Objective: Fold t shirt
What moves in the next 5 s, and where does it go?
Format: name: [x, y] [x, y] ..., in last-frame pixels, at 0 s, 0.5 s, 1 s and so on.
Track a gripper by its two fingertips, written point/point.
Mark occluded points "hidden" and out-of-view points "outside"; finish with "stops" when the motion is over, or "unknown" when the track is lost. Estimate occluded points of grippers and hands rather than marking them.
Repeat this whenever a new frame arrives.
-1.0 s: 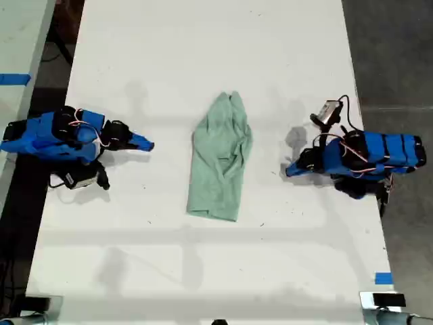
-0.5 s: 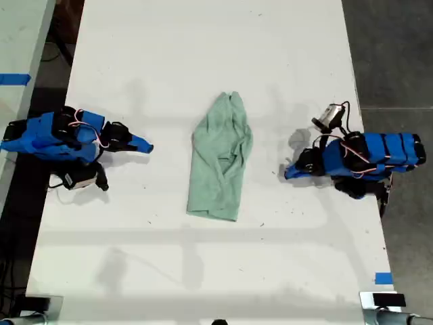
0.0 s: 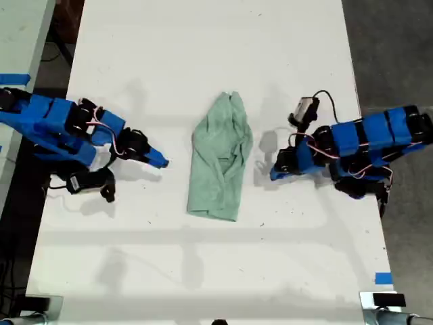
green t-shirt: [219, 159] [221, 160] [222, 162] [225, 163] [231, 131] stops
robot's left gripper: [166, 165]/[167, 165] [200, 197]/[208, 199] [201, 202]/[202, 202] [205, 210]/[206, 210] [216, 140]/[216, 140] [210, 100]/[217, 98] [175, 68]/[176, 67] [135, 129]/[135, 129] [149, 162]/[149, 162] stops
robot's right gripper: [270, 174]/[271, 174] [248, 187]/[255, 188] [233, 197]/[238, 197] [246, 198]/[247, 198] [253, 124]/[255, 124] [260, 98]/[279, 107] [298, 80]/[310, 87] [293, 142]/[295, 142] [285, 172]/[285, 172] stops

